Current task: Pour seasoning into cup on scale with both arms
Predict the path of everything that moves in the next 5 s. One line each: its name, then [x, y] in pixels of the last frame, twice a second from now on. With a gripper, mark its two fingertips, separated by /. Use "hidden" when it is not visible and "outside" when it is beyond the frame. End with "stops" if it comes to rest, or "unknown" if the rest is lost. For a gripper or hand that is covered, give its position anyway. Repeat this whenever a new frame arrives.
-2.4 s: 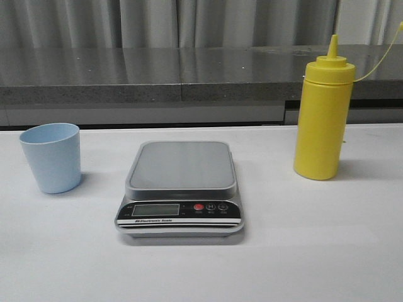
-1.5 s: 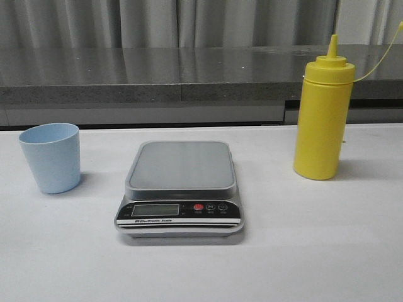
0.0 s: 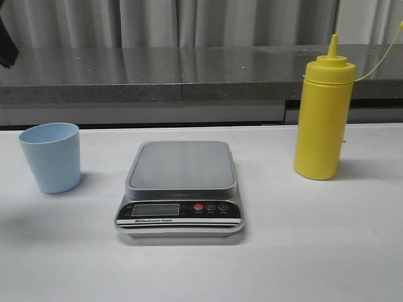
light blue cup: [52, 157] [52, 157] [52, 157] [50, 148] [113, 75] [166, 115] [167, 131] [167, 133] stops
robot's left gripper: outside [6, 122]/[39, 120] [16, 153]/[41, 152] [28, 142]/[31, 142] [94, 62]/[97, 62] [155, 103]/[158, 104] [148, 114]/[166, 117] [144, 68]/[157, 69] [106, 1]/[106, 1] outside outside

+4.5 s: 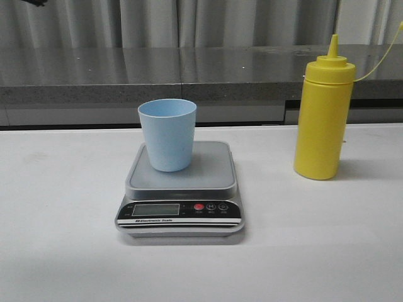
robot's right gripper: outside outside outside outside outside outside [350, 96]/[397, 100] [317, 129]/[361, 130] [297, 131]/[337, 131] [297, 126]/[335, 128] [301, 124]/[333, 126]

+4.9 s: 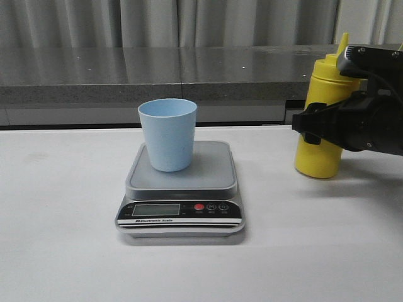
yellow squeeze bottle: [328, 113] [328, 96] [310, 87] [292, 77] [279, 66] [274, 55] [271, 65] [271, 59] [293, 29] [320, 36] [321, 77]
robot's right gripper: [301, 124]/[333, 126] [301, 108]/[333, 108] [276, 101]/[301, 84] [273, 99]/[284, 68] [280, 94]/[281, 57] [276, 74]/[268, 36] [277, 86]/[264, 51] [277, 86]/[273, 49] [280, 32]/[308, 6] [300, 51]/[330, 39] [293, 93]/[323, 88]

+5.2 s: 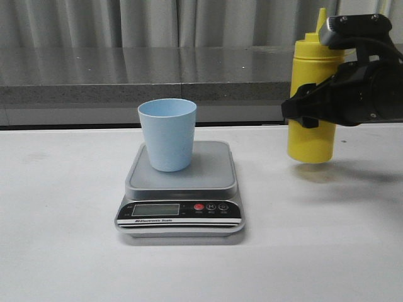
yellow squeeze bottle: [315, 96] [313, 113] [313, 117] stops
robot's right gripper: [289, 111]/[318, 106] [286, 128]/[315, 124] [283, 127]/[320, 122] [300, 116]/[340, 112] [379, 102]/[391, 102] outside outside outside outside stops

